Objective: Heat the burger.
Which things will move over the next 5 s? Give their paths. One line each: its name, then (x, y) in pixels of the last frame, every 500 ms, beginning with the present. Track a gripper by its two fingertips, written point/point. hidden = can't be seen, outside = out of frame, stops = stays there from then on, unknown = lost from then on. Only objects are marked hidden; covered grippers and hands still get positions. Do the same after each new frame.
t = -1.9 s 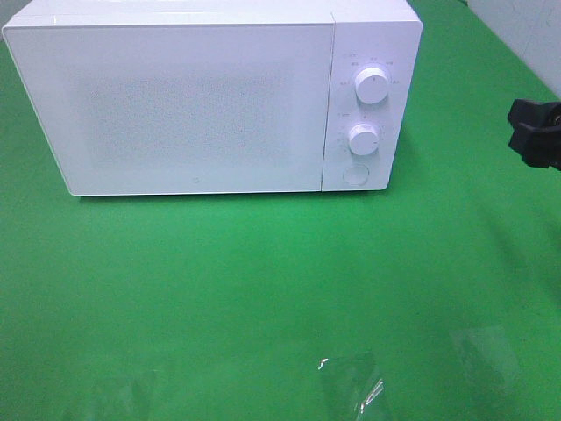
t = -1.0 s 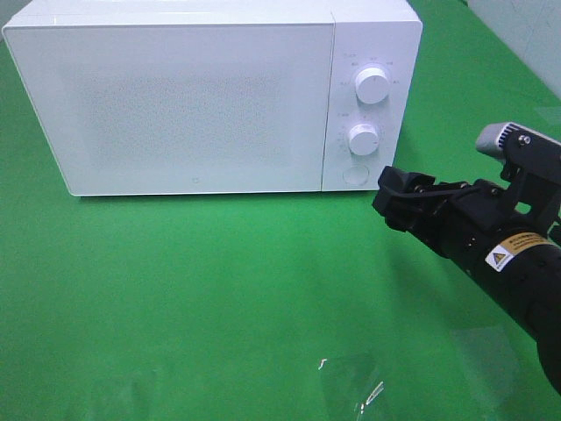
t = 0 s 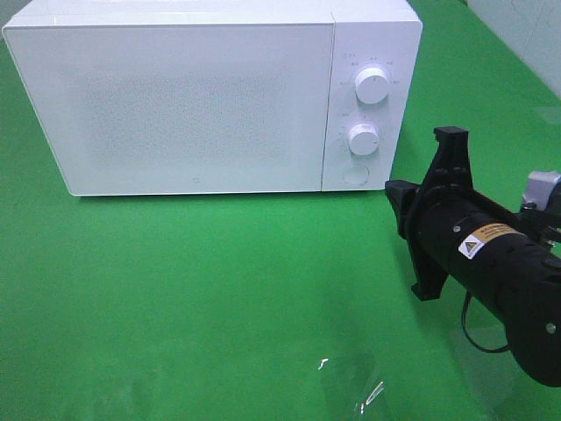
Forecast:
white microwave door: (180, 109) (180, 109) (180, 109) (180, 109) (180, 109) (180, 109) (177, 117) (154, 158) (110, 191) (103, 198) (103, 198)
right gripper: (387, 184)/(390, 191) (354, 187)/(357, 194) (355, 175)/(357, 182) (357, 175)/(359, 181) (354, 173)/(356, 179) (352, 171)/(354, 177) stops

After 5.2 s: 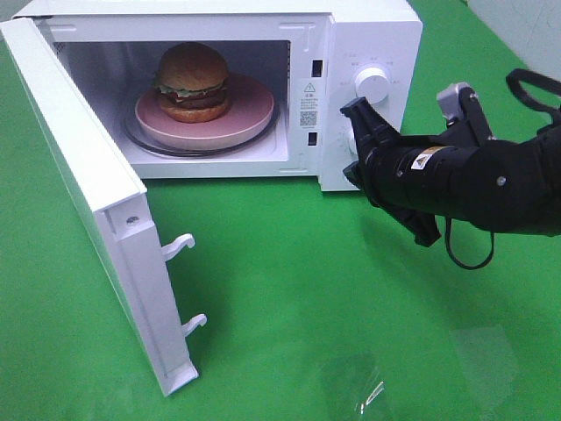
right gripper: (345, 169)/(349, 175) (350, 203)/(354, 213) (370, 217)/(376, 228) (403, 205)/(410, 214) (399, 213)/(407, 218) (395, 203)/(410, 231) (373, 167)/(395, 232) (302, 132)/(323, 188) (261, 125)/(279, 180) (249, 123)/(261, 176) (236, 122)/(242, 173)

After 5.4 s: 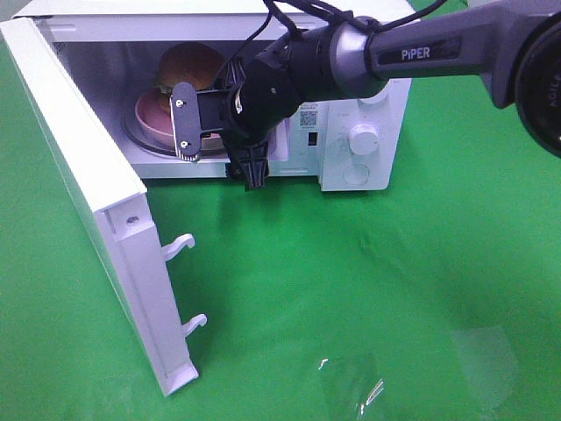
pink plate: (205, 111) (205, 114) (207, 117) (210, 122) (209, 125) (203, 128) (211, 141) (237, 162) (275, 178) (320, 191) (389, 192)
burger: (193, 82) (194, 84) (197, 86) (201, 92) (202, 95) (197, 96) (204, 107) (230, 125) (268, 137) (312, 146) (383, 149)
right gripper: (226, 121)/(228, 170) (226, 129)/(227, 156) (229, 135)/(229, 149) (235, 140)/(236, 152) (238, 144)/(239, 155) (241, 147)/(242, 159) (258, 160)/(260, 171) (290, 181)/(291, 193) (330, 199)/(332, 210) (387, 216)/(389, 228) (445, 219)/(446, 231)

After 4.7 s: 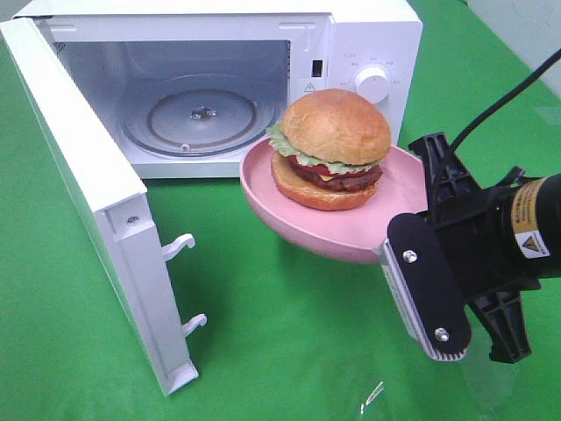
pink plate: (338, 196) (422, 190) (506, 184) (556, 181) hidden hidden hidden hidden hidden hidden (559, 285)
burger: (330, 150) (419, 148) (508, 146) (559, 145) hidden hidden hidden hidden hidden hidden hidden
right gripper: (410, 223)/(412, 235) (468, 216)/(469, 228) (526, 210)/(527, 222) (559, 217)/(559, 228) (559, 243)/(559, 255) (559, 270)/(559, 282) (559, 285)/(559, 296) (557, 285)/(559, 296) (553, 285)/(555, 296) (547, 282)/(547, 301) (549, 270)/(540, 311)

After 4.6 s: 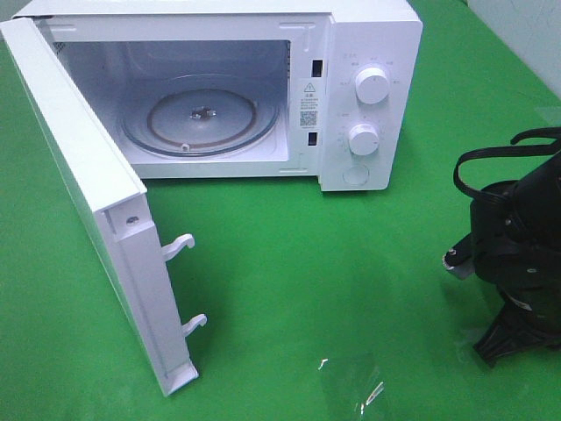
right gripper: (545, 281)/(545, 303) (550, 268)/(539, 313) (535, 241)/(526, 293) (543, 246)/(510, 281) outside outside outside outside outside outside outside

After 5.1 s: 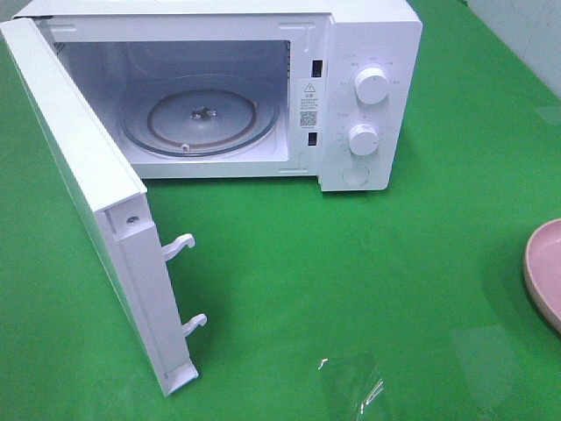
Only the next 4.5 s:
white microwave door: (103, 198) (103, 198) (103, 198) (103, 198) (103, 198) (122, 181) (153, 152) (178, 124) (180, 112) (180, 109)
left gripper: outside outside outside outside (9, 149)/(16, 156) (52, 144)/(60, 150) (124, 135)/(133, 140) (193, 120)/(202, 123) (239, 97)/(248, 100) (246, 96)/(256, 100)

